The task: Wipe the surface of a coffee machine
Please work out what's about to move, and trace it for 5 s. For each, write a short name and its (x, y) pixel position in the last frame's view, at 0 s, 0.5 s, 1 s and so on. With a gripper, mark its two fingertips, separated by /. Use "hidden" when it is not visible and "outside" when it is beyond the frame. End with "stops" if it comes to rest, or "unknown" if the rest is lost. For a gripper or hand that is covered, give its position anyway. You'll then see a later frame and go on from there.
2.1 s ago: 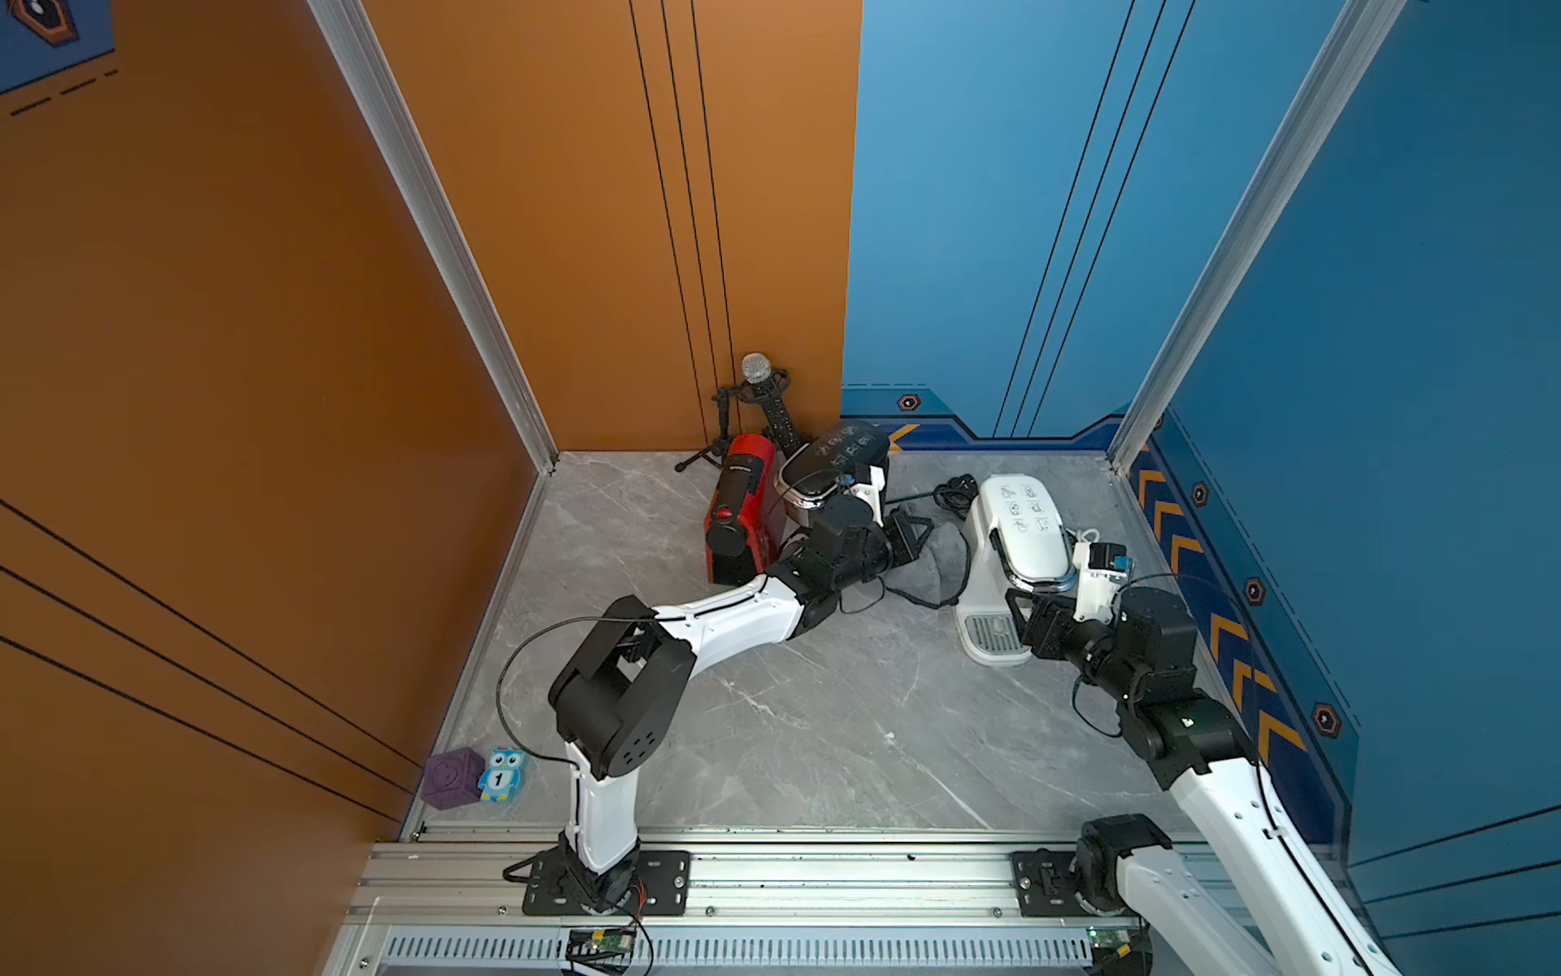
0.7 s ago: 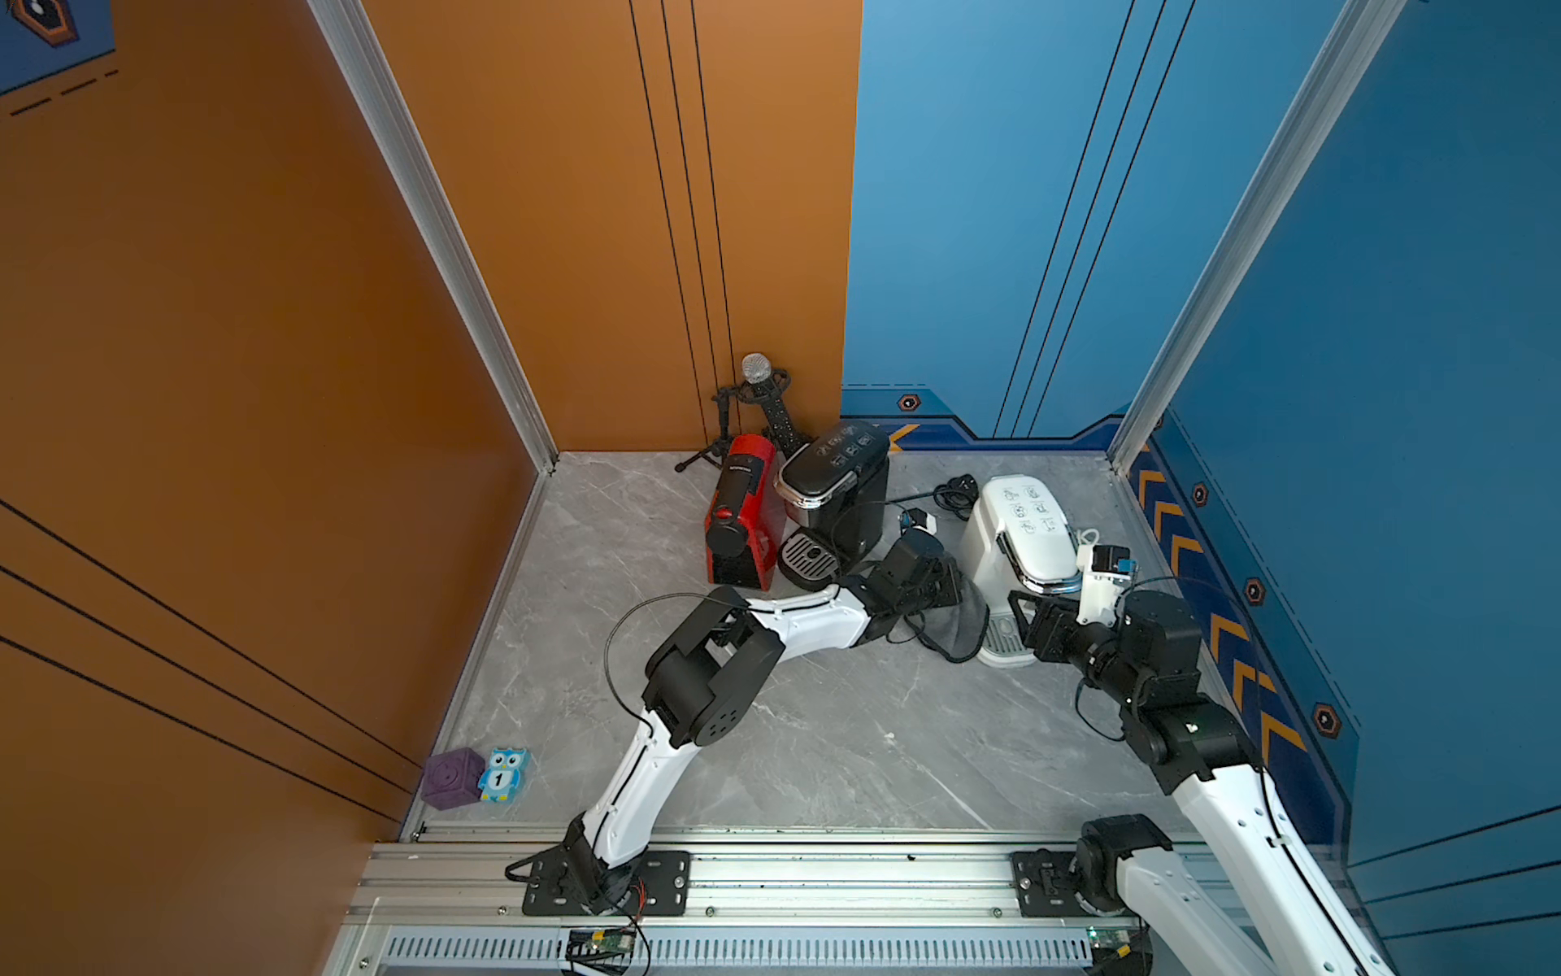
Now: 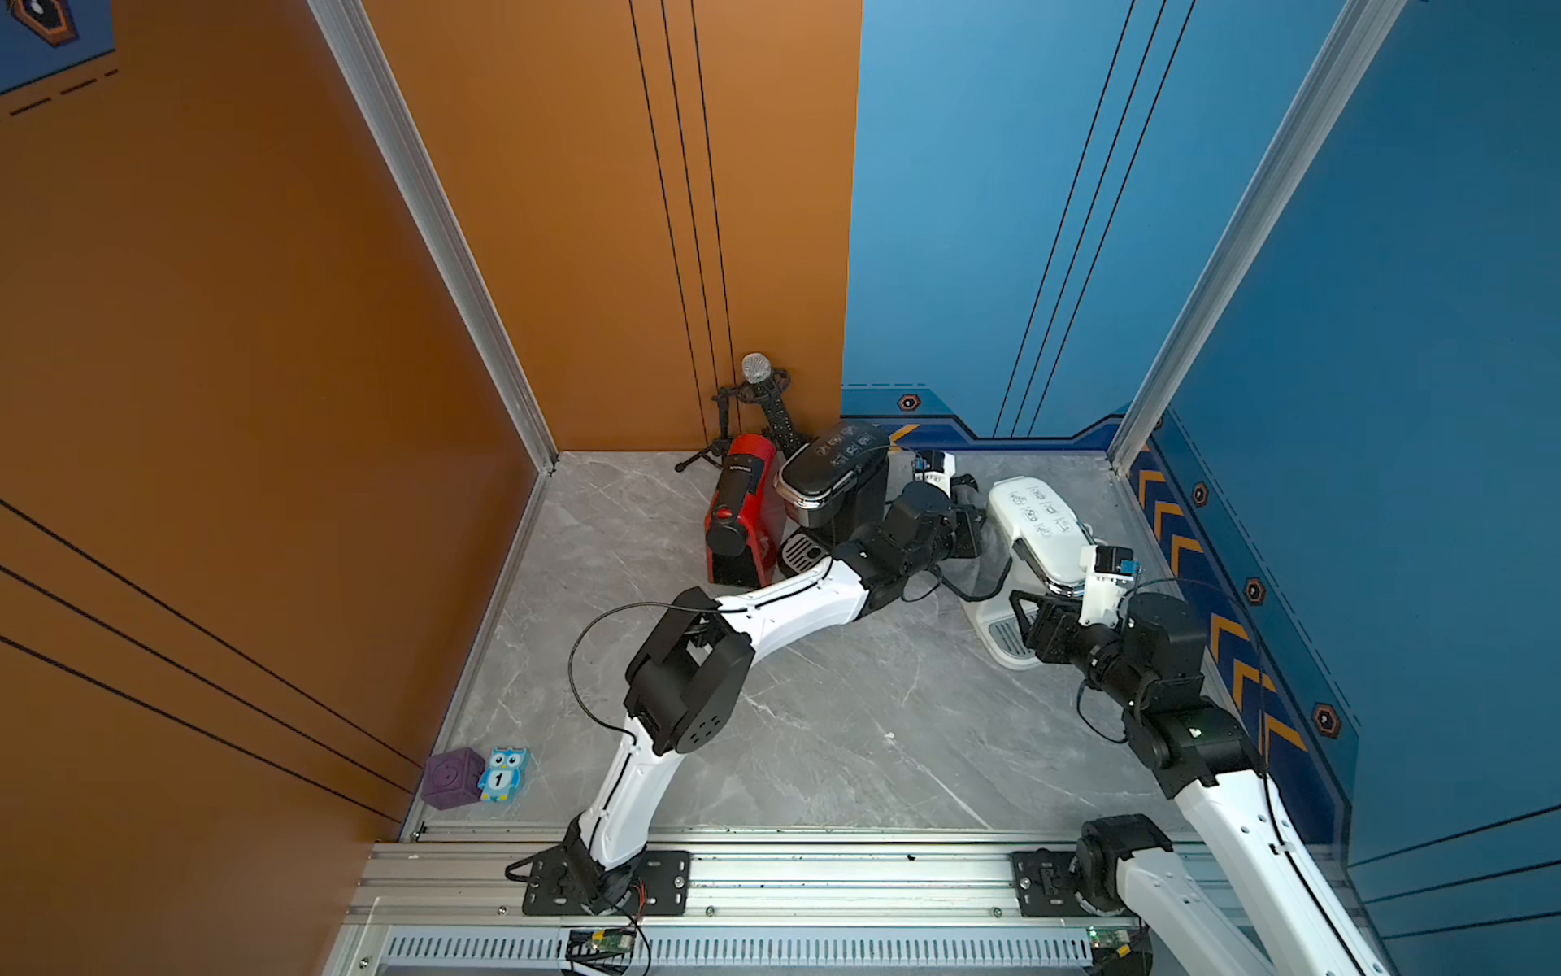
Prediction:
grey cloth: (976, 554) (984, 536) (958, 575) (955, 597) (956, 610) (934, 610) (912, 610) (906, 606) (901, 601) (867, 526) (798, 466)
white coffee machine: (1024, 566) (1024, 566) (1028, 566) (1033, 564) (1051, 561) (1061, 561) stops
robot's left gripper: (981, 512)/(984, 512) (992, 477)/(995, 477) (959, 532)/(962, 532) (958, 562)/(961, 562) (987, 593)/(990, 592) (938, 547)/(941, 547) (926, 570)/(929, 569) (927, 567)/(929, 566) (906, 559)/(911, 558) (804, 562)/(829, 556) (771, 601)/(798, 595)
robot's right gripper: (1013, 595)/(1043, 599) (1012, 595)/(1043, 599) (1010, 595)/(1040, 599) (1009, 594)/(1039, 598) (1013, 592)/(1043, 596) (971, 602)/(1001, 604) (912, 593)/(947, 588) (888, 609)/(924, 599) (890, 594)/(894, 592) (887, 524)/(892, 522) (791, 462)/(795, 461)

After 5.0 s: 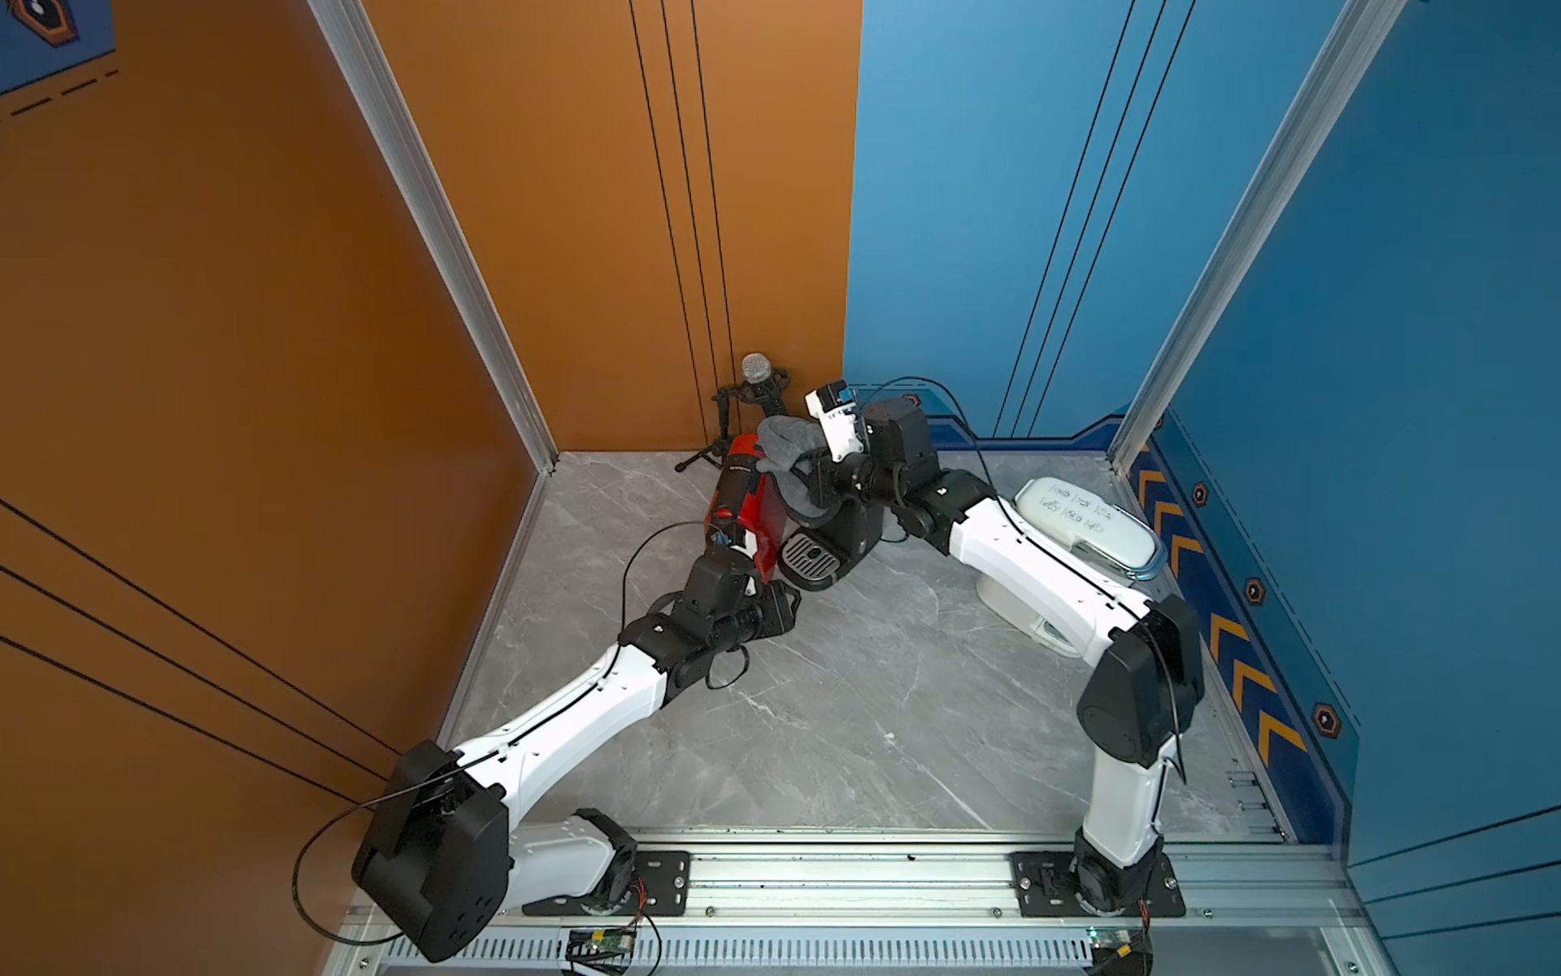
grey cloth: (798, 466) (818, 439) (833, 418) (830, 423) (832, 425) (848, 426) (889, 434) (912, 489) (902, 524) (901, 521) (897, 540)
robot's left gripper: (771, 601)/(798, 595) (775, 613)/(803, 607) (792, 581)/(818, 575) (777, 573)/(802, 568) (772, 553)/(797, 547) (785, 539)/(809, 532) (796, 558)/(819, 551) (793, 570)/(816, 563) stops
robot's right gripper: (791, 463)/(796, 461) (813, 435)/(818, 434) (836, 421)/(841, 420) (833, 426)/(838, 425) (836, 429)/(841, 428) (845, 432)/(850, 431) (896, 422)/(902, 422) (905, 506)/(910, 506) (895, 520)/(900, 521) (893, 481)/(898, 482) (886, 548)/(890, 549)

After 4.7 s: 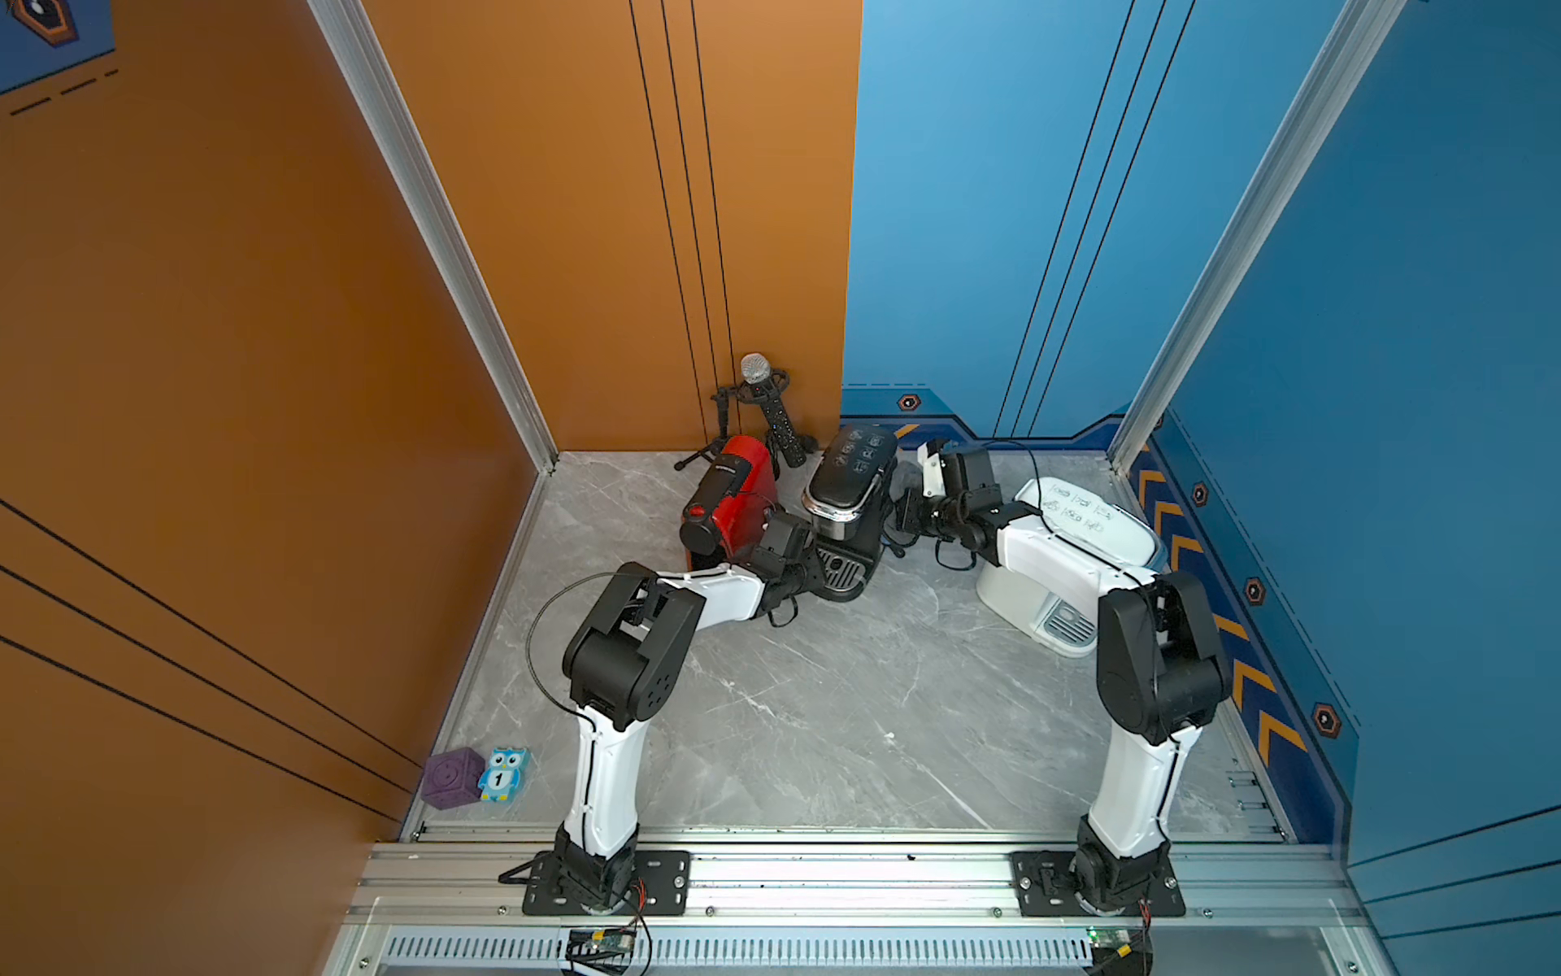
grey cloth: (900, 520) (895, 554) (907, 500) (905, 539) (904, 562) (896, 584) (902, 590) (900, 593) (901, 587) (913, 570) (917, 549)
black coffee machine: (849, 508) (849, 508) (856, 508) (859, 508) (871, 508) stops
robot's left gripper: (802, 574)/(826, 567) (804, 575)/(827, 567) (815, 579)/(838, 572) (819, 581)/(842, 574) (847, 593)/(871, 588) (868, 614)/(892, 610) (818, 626)/(841, 620) stops
robot's right gripper: (891, 509)/(895, 510) (886, 549)/(891, 550) (899, 489)/(904, 490) (893, 540)/(898, 542) (897, 554)/(901, 556) (883, 580)/(888, 582) (914, 578)/(919, 580) (890, 582)/(894, 584) (899, 580)/(903, 582) (903, 552)/(907, 554) (906, 524)/(910, 525)

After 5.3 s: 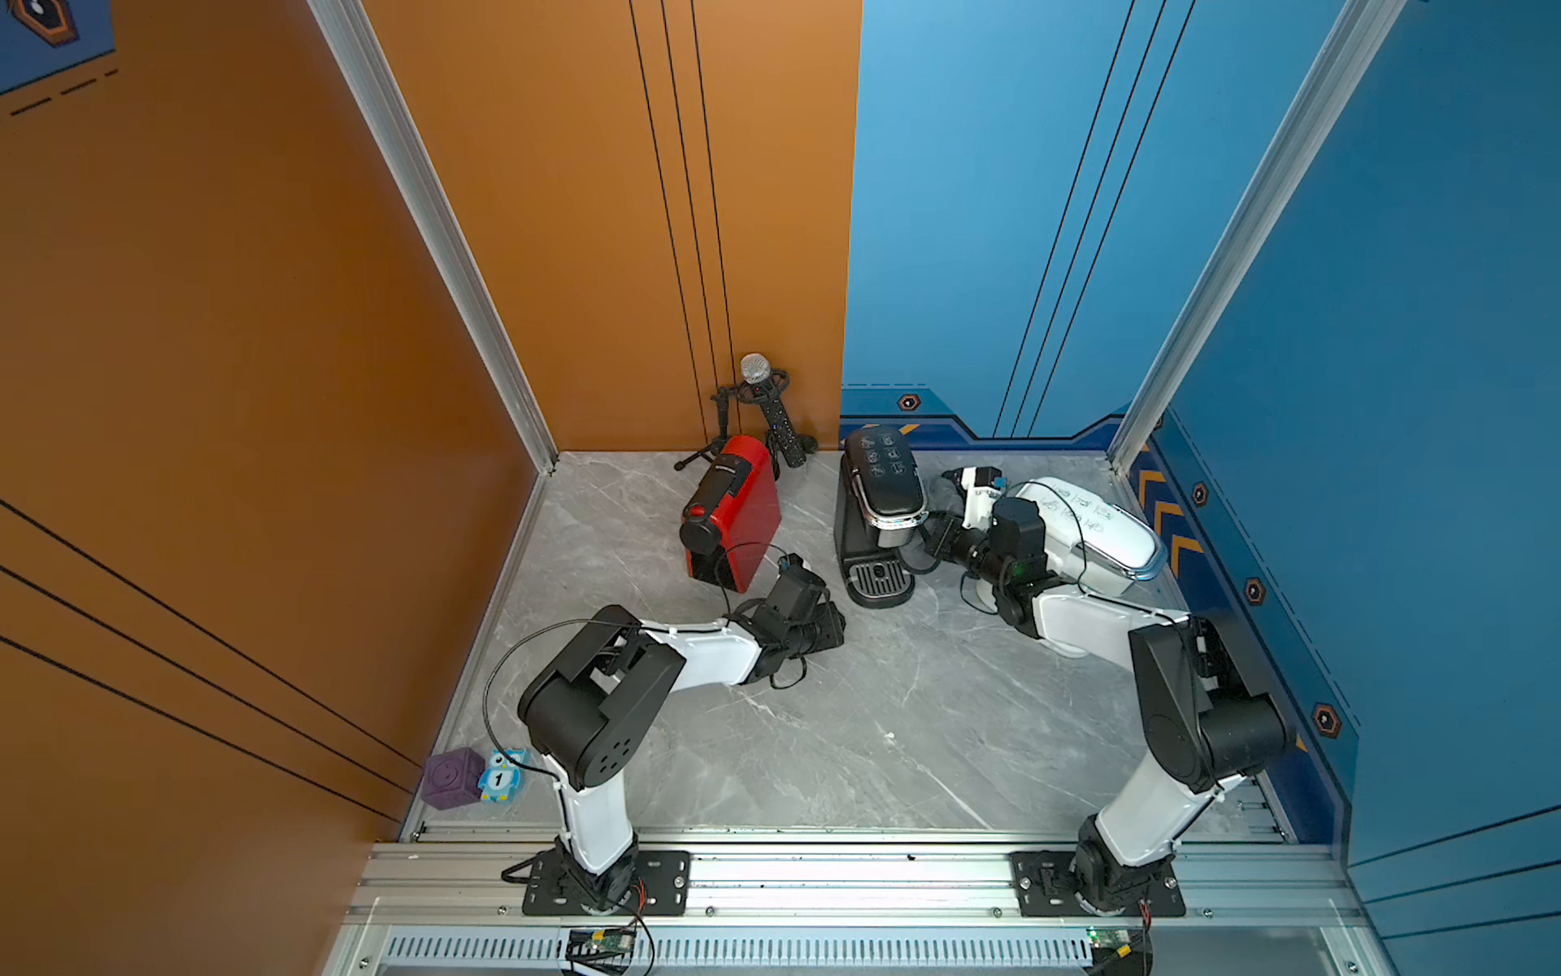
grey cloth: (927, 542) (916, 554) (904, 569) (927, 526) (959, 482) (927, 525) (890, 561) (889, 564) (882, 566) (838, 566) (829, 551)
robot's left gripper: (821, 627)/(845, 621) (824, 626)/(848, 621) (826, 627)/(850, 621) (826, 627)/(850, 621) (827, 615)/(851, 610) (844, 549)/(872, 548) (875, 540)/(902, 525) (899, 558)/(919, 540) (898, 537)/(900, 535) (818, 544)/(821, 542) (815, 527)/(819, 524)
robot's right gripper: (915, 515)/(919, 516) (927, 488)/(931, 489) (900, 549)/(903, 551) (911, 516)/(915, 518) (950, 468)/(955, 468) (916, 522)/(919, 521) (882, 568)/(885, 564) (878, 570)/(882, 566) (877, 572)/(888, 562) (894, 565)/(920, 551) (911, 588)/(939, 579)

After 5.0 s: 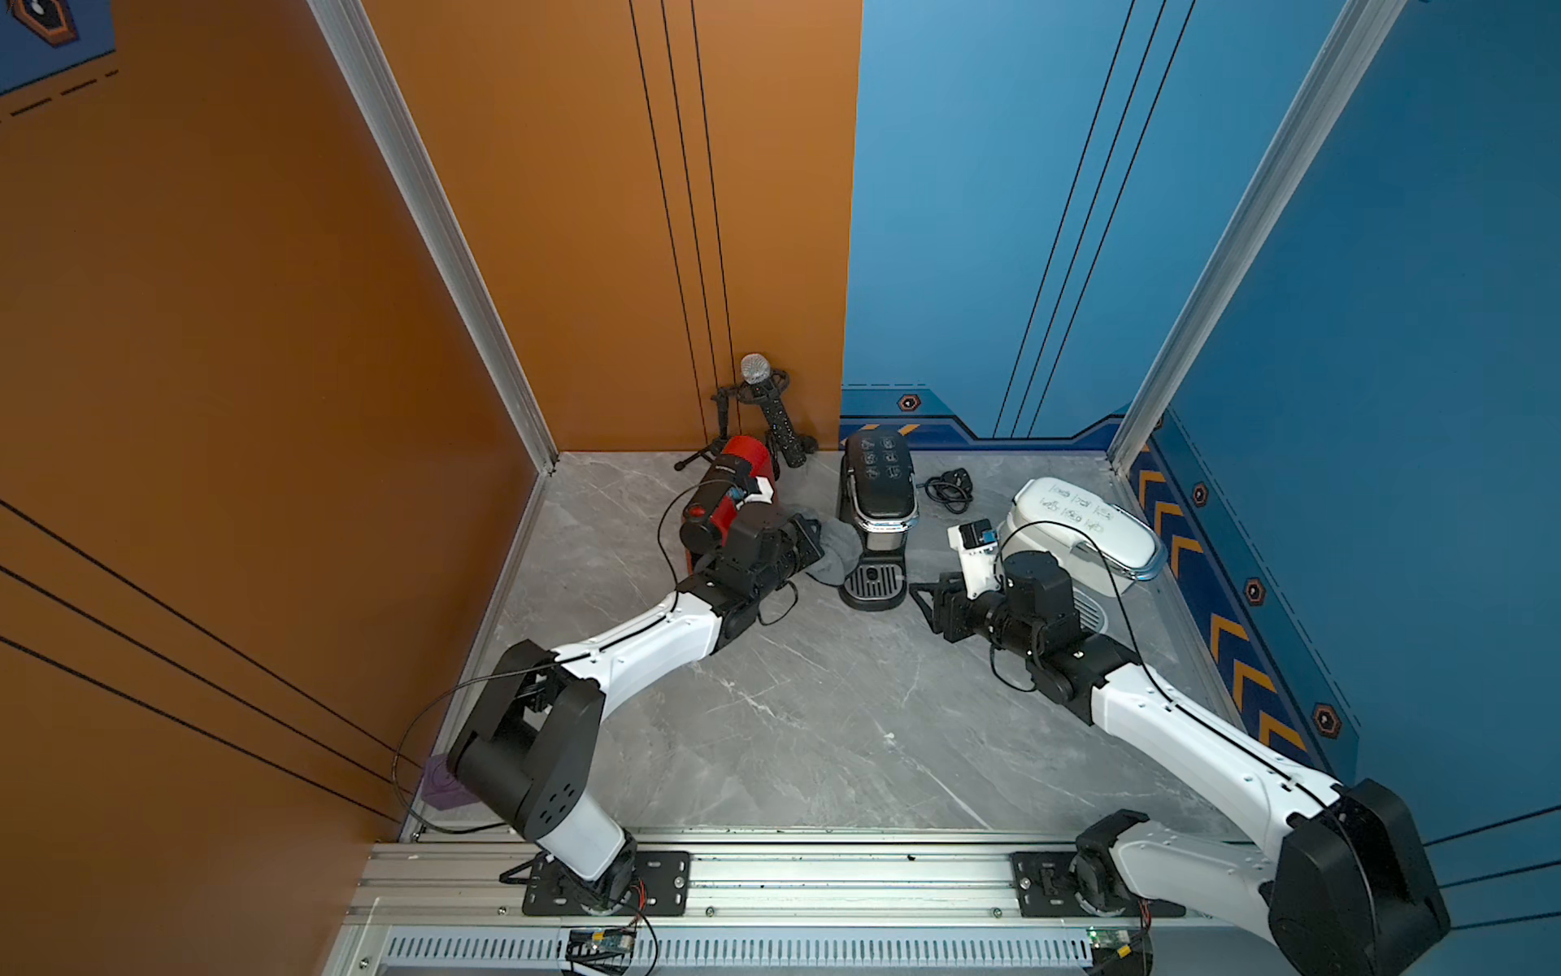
grey cloth: (829, 551) (849, 551) (888, 578) (880, 576) (876, 574) (895, 583) (879, 574) (823, 520) (821, 465) (836, 509) (837, 534)
robot's left gripper: (815, 527)/(819, 524) (835, 518)/(840, 516) (872, 542)/(876, 540) (862, 540)/(865, 537) (851, 536)/(853, 533) (884, 549)/(886, 546) (864, 544)/(867, 541) (810, 495)/(811, 492) (811, 430)/(815, 428) (829, 479)/(833, 477) (833, 518)/(837, 517)

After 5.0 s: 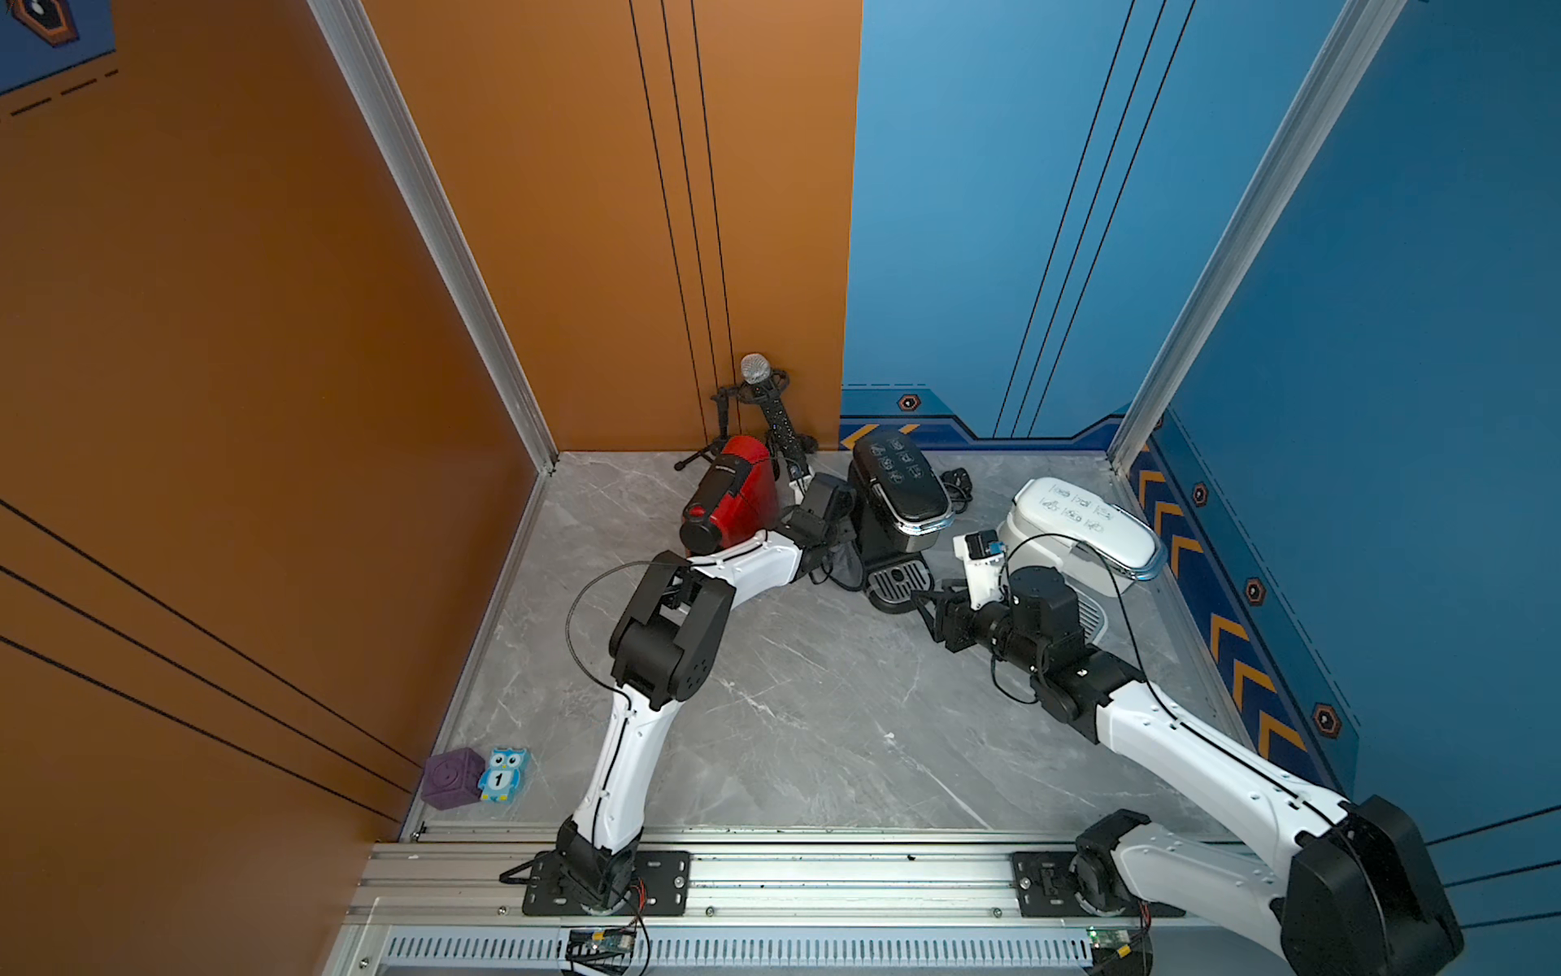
grey cloth: (837, 534) (846, 551) (857, 529) (858, 532) (859, 553) (884, 542) (902, 570) (864, 553) (849, 487) (856, 450) (855, 471)
black coffee machine: (898, 515) (910, 515) (915, 513) (919, 511) stops
robot's left gripper: (833, 518)/(837, 517) (840, 533)/(844, 532) (851, 497)/(856, 495) (851, 502)/(855, 500) (849, 541)/(853, 540) (878, 493)/(883, 492) (888, 548)/(892, 547) (858, 545)/(862, 544) (834, 457)/(838, 455) (852, 400)/(857, 399) (865, 446)/(869, 444)
robot's right gripper: (912, 595)/(941, 585) (913, 594)/(942, 585) (913, 594)/(942, 585) (912, 595)/(941, 586) (912, 595)/(941, 585) (929, 582)/(961, 575) (946, 577)/(979, 572) (951, 581)/(984, 577) stops

